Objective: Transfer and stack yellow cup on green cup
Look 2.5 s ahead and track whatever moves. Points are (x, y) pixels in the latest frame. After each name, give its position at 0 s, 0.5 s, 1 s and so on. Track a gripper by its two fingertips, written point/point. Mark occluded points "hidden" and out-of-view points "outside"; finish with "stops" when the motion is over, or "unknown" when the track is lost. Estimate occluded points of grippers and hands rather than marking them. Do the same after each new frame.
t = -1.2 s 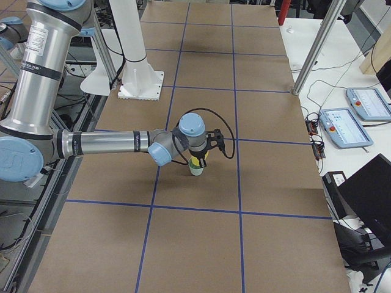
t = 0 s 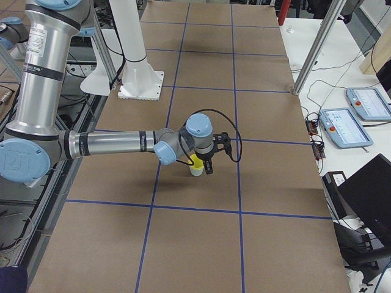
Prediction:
robot's left gripper: outside outside outside/(217, 0) outside stops
robot's right gripper: (206, 158)/(209, 170) (213, 165)/(218, 184) (210, 177)/(213, 198) (208, 186)/(209, 207) (200, 192)/(200, 213) (198, 193)/(198, 214)

